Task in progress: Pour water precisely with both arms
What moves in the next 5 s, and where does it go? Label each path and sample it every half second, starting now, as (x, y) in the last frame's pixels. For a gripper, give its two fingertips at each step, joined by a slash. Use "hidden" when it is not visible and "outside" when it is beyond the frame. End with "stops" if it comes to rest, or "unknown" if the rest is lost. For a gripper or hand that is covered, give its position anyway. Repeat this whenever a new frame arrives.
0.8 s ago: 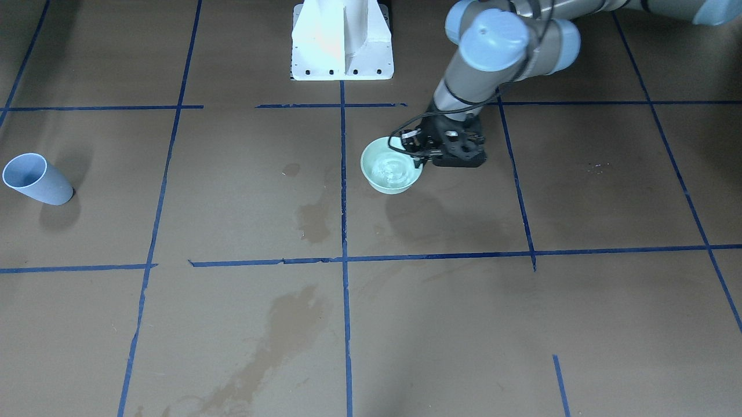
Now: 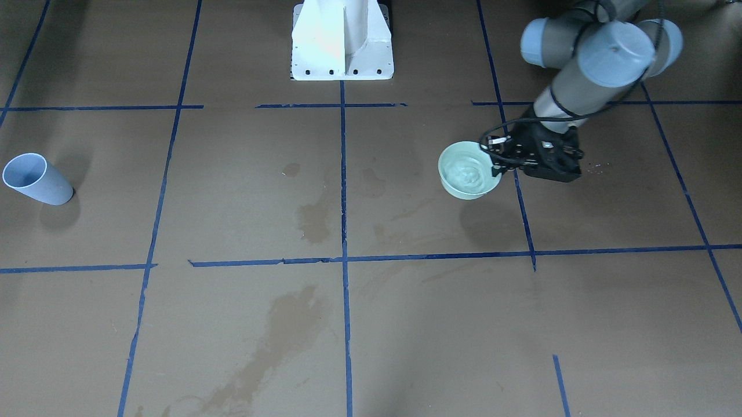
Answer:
pale green bowl: (468, 170) (521, 173) (574, 175) (611, 178) stops
robot's left gripper: (511, 175)/(510, 174) (572, 179)/(571, 179) (621, 183)/(620, 183) (636, 184)/(635, 184) (640, 184)/(637, 184) (672, 188)/(640, 180) outside/(704, 167) outside outside outside outside

